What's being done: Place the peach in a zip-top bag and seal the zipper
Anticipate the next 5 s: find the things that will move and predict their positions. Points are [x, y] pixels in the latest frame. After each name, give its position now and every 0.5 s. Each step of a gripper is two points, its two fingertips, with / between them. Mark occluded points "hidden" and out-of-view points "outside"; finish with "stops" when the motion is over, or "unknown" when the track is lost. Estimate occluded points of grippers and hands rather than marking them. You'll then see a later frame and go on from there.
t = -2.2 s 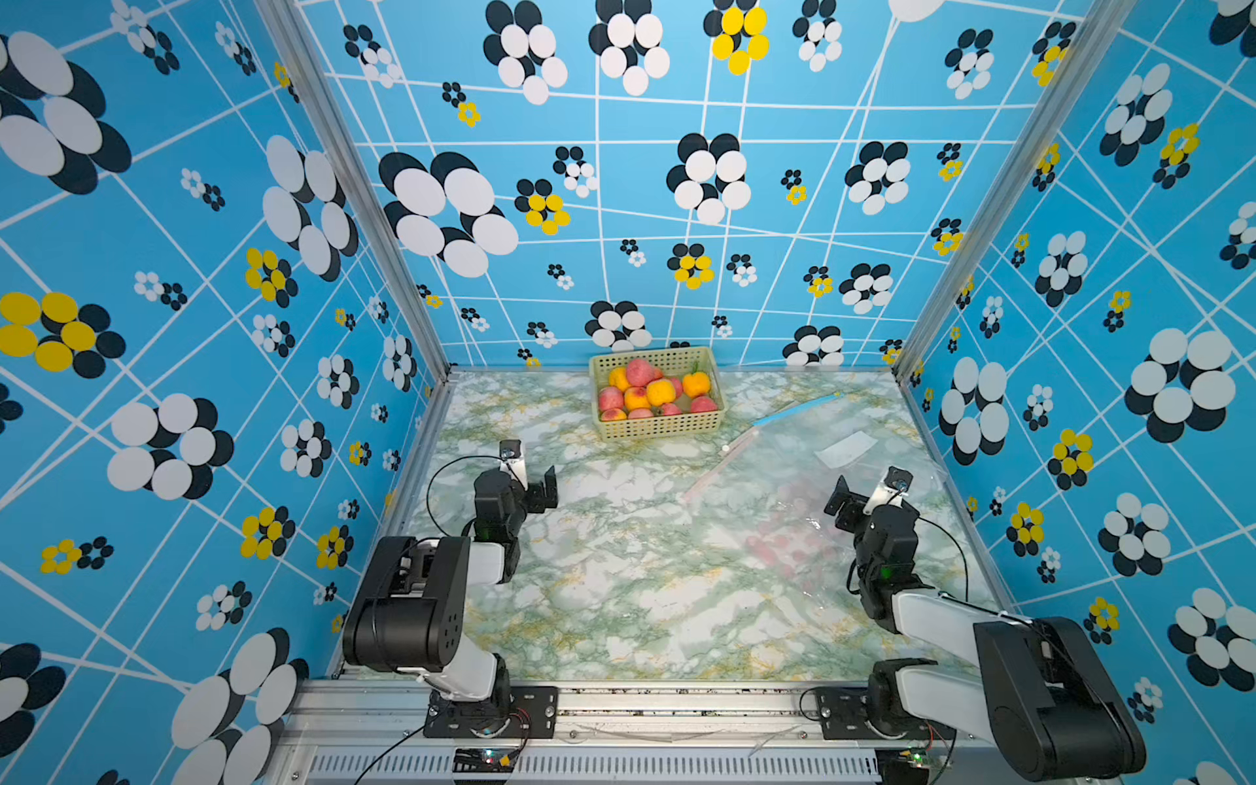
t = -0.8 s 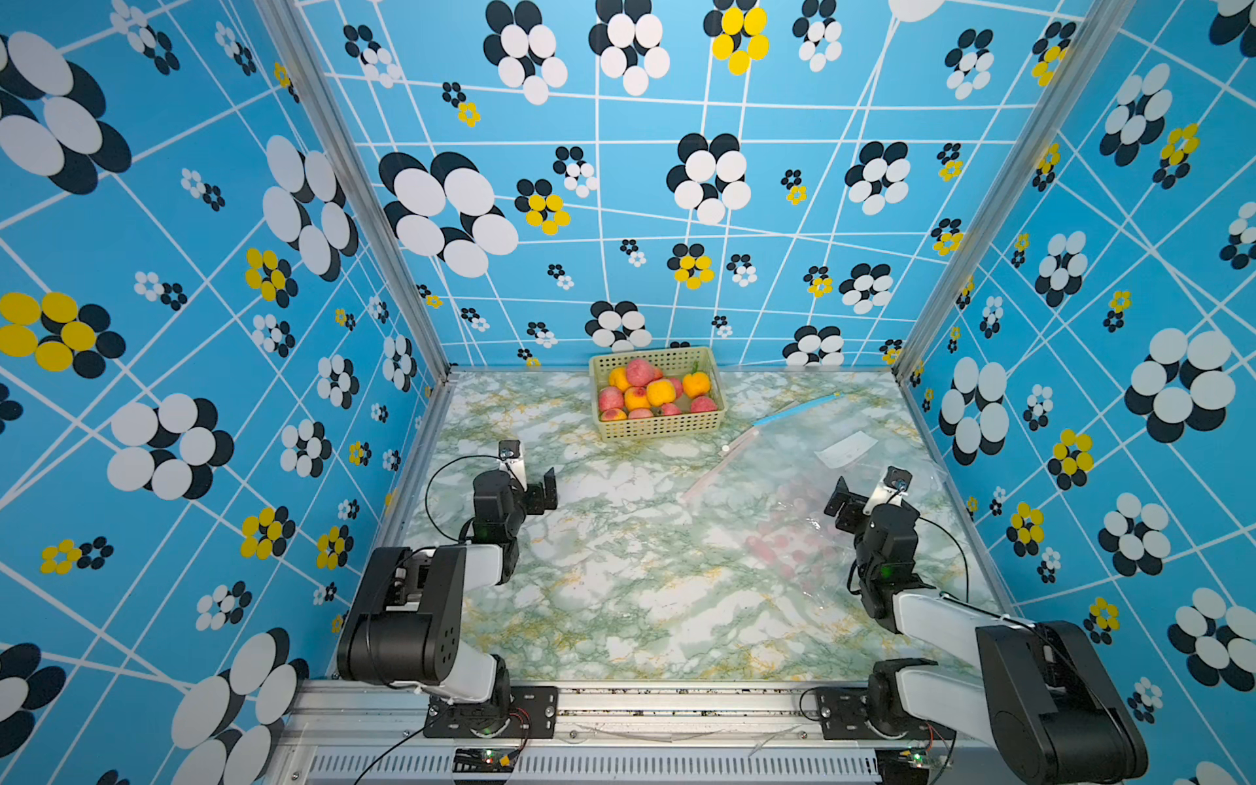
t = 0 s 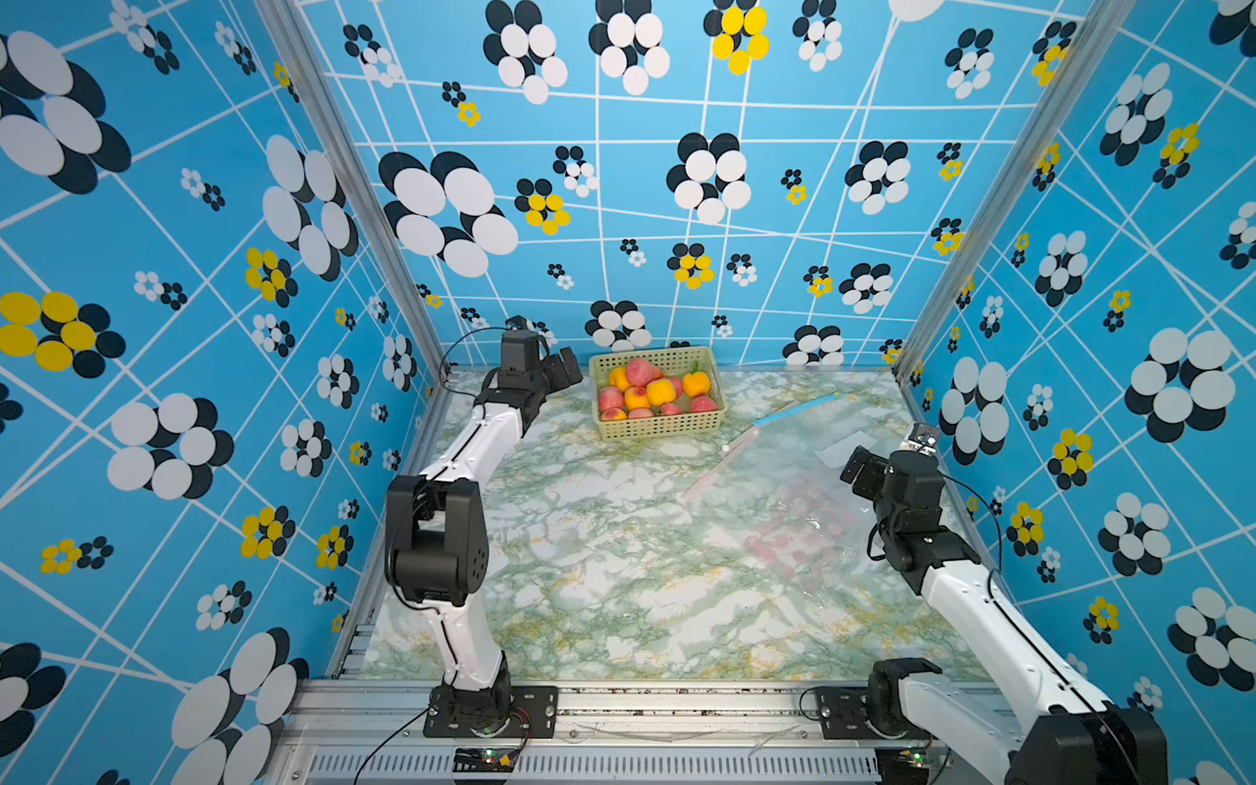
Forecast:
pale green fruit basket: [656, 392] [656, 392] [640, 410] [624, 427] [614, 440] [608, 451] stops
clear zip-top bag with blue zipper: [824, 459] [824, 459] [824, 459] [824, 459] [824, 459] [824, 459] [824, 459] [824, 459] [800, 431] [778, 428] [767, 428]
pink-red peach: [640, 373] [640, 373] [620, 390] [601, 407] [588, 422] [581, 435] [575, 445] [575, 445] [575, 445] hidden hidden
yellow-orange peach: [661, 391] [661, 391] [645, 406] [629, 422] [619, 435] [614, 447] [610, 457] stops
robot's left gripper: [533, 373]/[574, 359] [571, 393]/[596, 383] [587, 396]/[597, 392] [567, 427]/[572, 425] [535, 479]/[541, 476] [526, 486]/[547, 471] [519, 475]/[544, 457] [527, 465]/[551, 446] [573, 445]/[599, 420] [639, 420]/[666, 390] [689, 388]/[713, 360]
robot's right gripper: [860, 450]/[913, 470] [857, 464]/[910, 485] [843, 459]/[895, 477] [825, 458]/[877, 473] [797, 465]/[846, 470] [786, 473]/[832, 466] [807, 474]/[825, 467] [820, 454]/[820, 454] [791, 445]/[791, 445] [779, 457]/[779, 457] [775, 469]/[776, 469]

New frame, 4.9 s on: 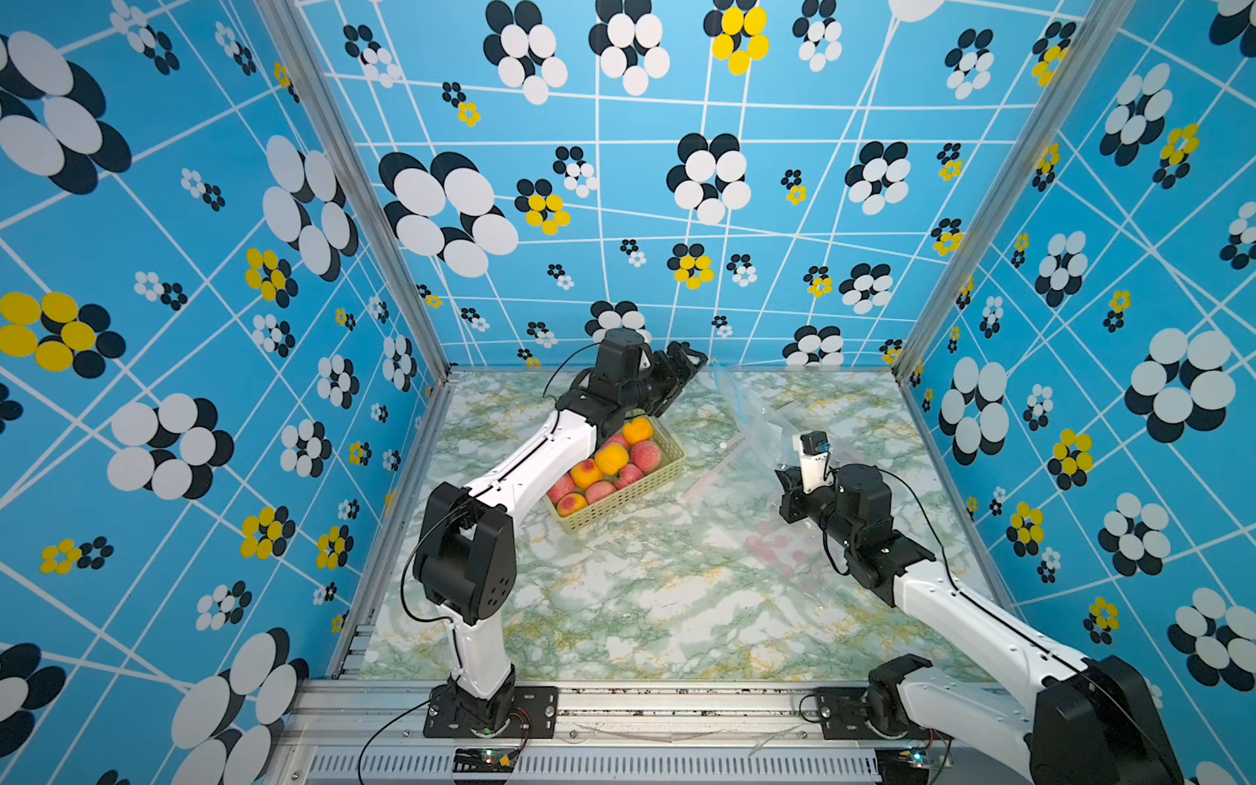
robot's left gripper: [681, 388]/[706, 358] [698, 399]/[718, 377] [704, 402]/[723, 381] [707, 404]/[726, 384] [683, 414]/[703, 389] [684, 413]/[702, 392] [693, 421]/[709, 403] [713, 420]/[715, 417] [706, 412]/[707, 411] [715, 409]/[716, 409] [711, 421]/[712, 420]
robot's right gripper: [776, 468]/[776, 468] [775, 467]/[776, 467] [774, 469]/[774, 469] [770, 473]/[770, 472] [770, 473]/[770, 473] [769, 473]/[770, 473] [769, 474]/[769, 474] [765, 477]/[769, 475] [770, 435]/[799, 433] [771, 407]/[798, 415] [731, 383]/[758, 390]

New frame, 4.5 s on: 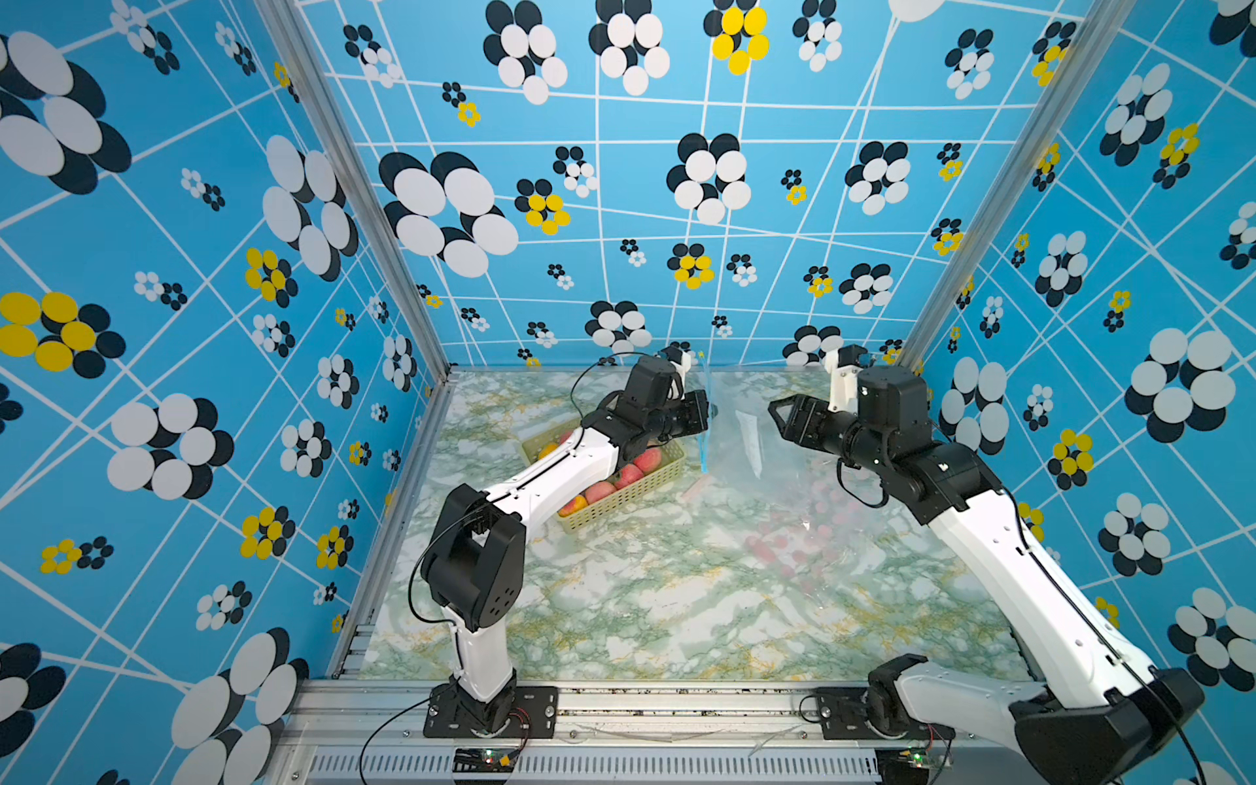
clear zip-top bag with blue zipper: [754, 444] [755, 447] [757, 450] [757, 452] [757, 453] [753, 453] [757, 468] [772, 487] [779, 495] stops
robot's left gripper: [715, 409]/[716, 409] [711, 421]/[712, 420] [711, 418]/[712, 417] [711, 418]/[712, 418] [711, 418]/[712, 417] [702, 419]/[703, 419] [681, 433]/[682, 432] [696, 444]/[709, 439] [671, 482]/[710, 471] [637, 451]/[683, 444] [568, 452]/[611, 440]
robot's right gripper: [771, 407]/[798, 415] [731, 383]/[758, 390] [697, 385]/[724, 387] [704, 398]/[729, 397] [698, 396]/[722, 395] [711, 407]/[712, 407] [738, 418]/[738, 418] [756, 444]/[757, 444] [741, 441]/[741, 441] [736, 451]/[736, 451] [727, 445]/[728, 445]

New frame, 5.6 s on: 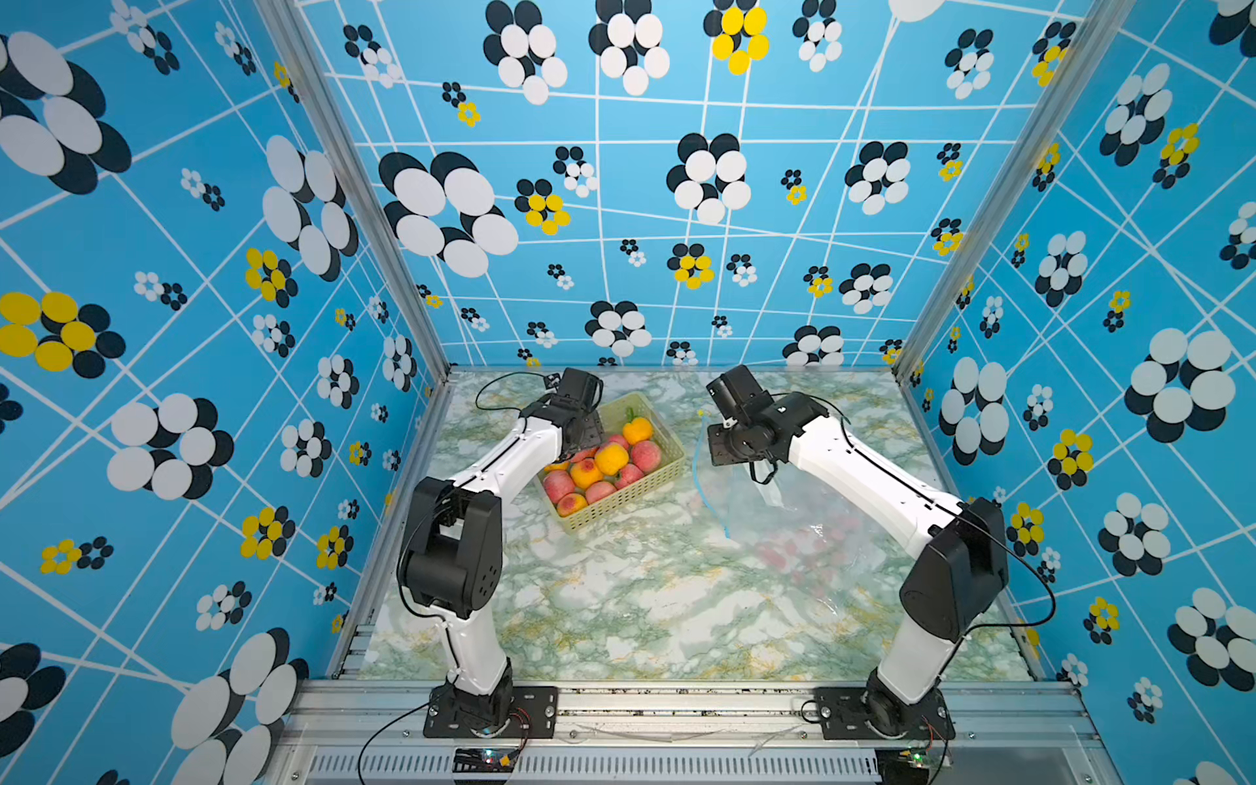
pink-red peach: hidden hidden [579, 447] [624, 440] [675, 452] [691, 464] [699, 473] [708, 471] [714, 472] [717, 474] [735, 477]
robot's left gripper: [554, 444]/[590, 433] [558, 447]/[589, 438] [564, 446]/[588, 438] [600, 438]/[626, 430] [674, 448]/[696, 442] [681, 460]/[703, 453] [679, 467]/[710, 459] [661, 452]/[689, 446] [661, 476]/[684, 471] [684, 469]/[685, 468] [688, 467]/[689, 467]

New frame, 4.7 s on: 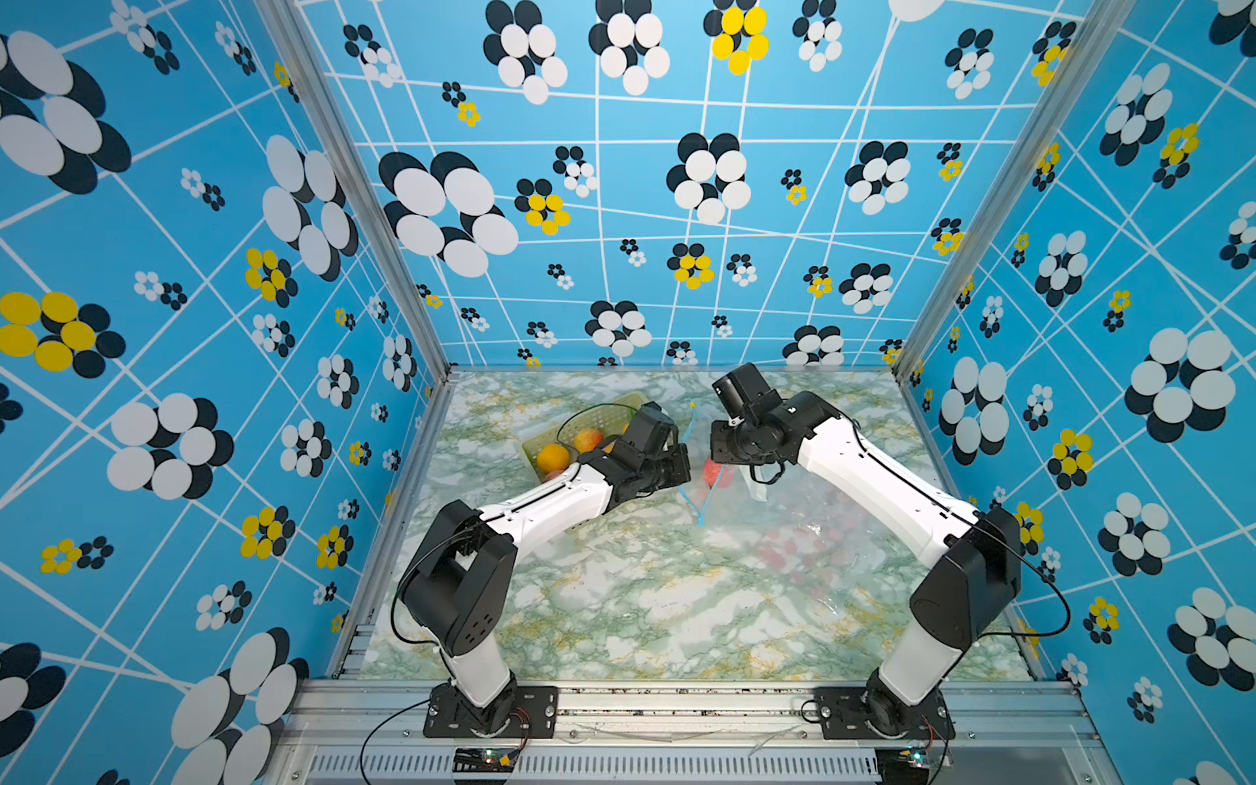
pink-red peach: [718, 475] [746, 478] [774, 482] [795, 483] [788, 479] stops
yellow-orange peach: hidden hidden hidden hidden hidden [610, 461] [610, 461] [610, 461] [610, 461] [616, 451] [647, 435]
robot's left gripper: [686, 467]/[687, 467] [688, 466]/[690, 465] [692, 456]/[693, 456] [691, 458]/[703, 455] [646, 454]/[686, 442] [587, 453]/[634, 441] [586, 444]/[628, 437] [593, 454]/[631, 447] [595, 459]/[628, 454] [596, 446]/[625, 441] [628, 431]/[653, 423]
robot's right gripper: [715, 449]/[734, 449] [708, 463]/[729, 463] [754, 450]/[754, 450] [749, 438]/[750, 438] [734, 442]/[734, 442] [724, 443]/[724, 443] [720, 446]/[720, 446] [717, 450]/[717, 449] [714, 450]/[715, 450] stops

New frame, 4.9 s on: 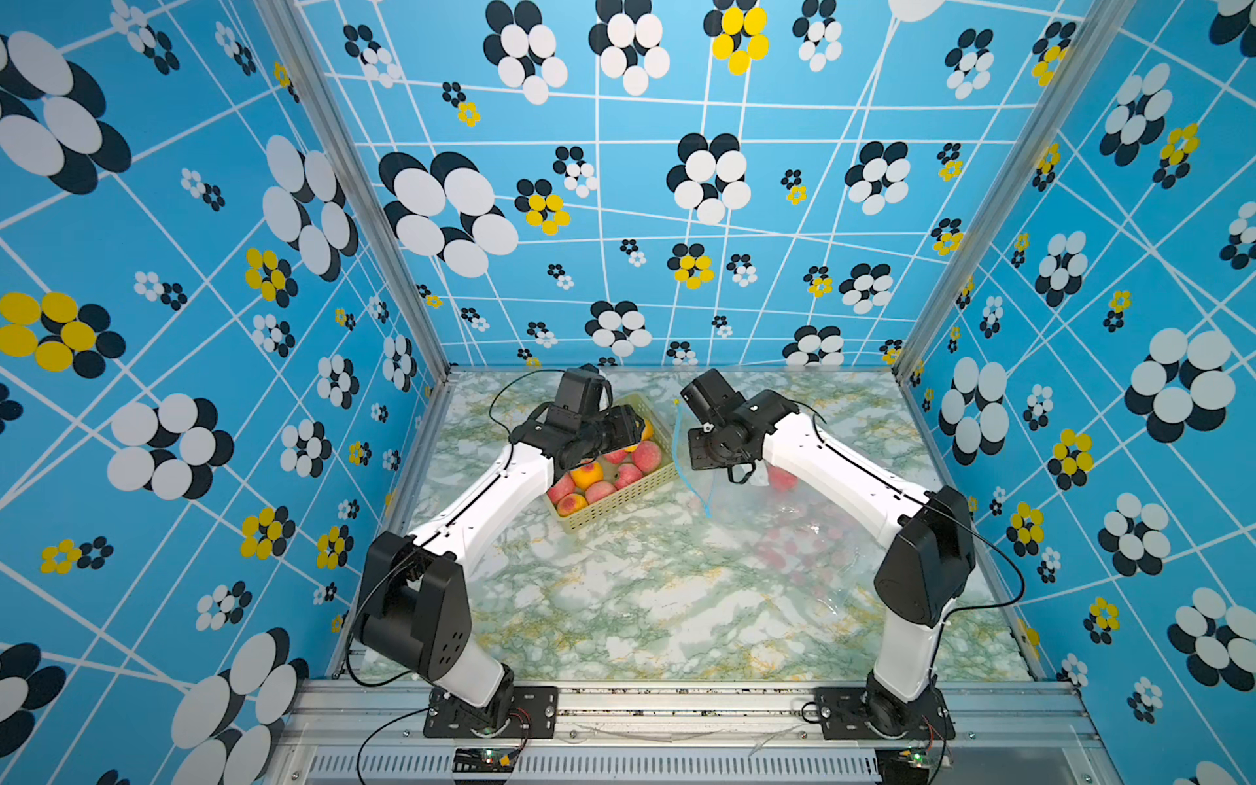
yellow-orange peach: [638, 432] [683, 449] [693, 465] [748, 471] stops
robot's left gripper: [617, 432]/[643, 424] [676, 439]/[699, 431] [668, 448]/[702, 436] [657, 434]/[696, 424] [588, 448]/[631, 435] [550, 452]/[591, 447] [572, 437]/[607, 437] [603, 436]/[635, 437] [604, 444]/[633, 447] stops

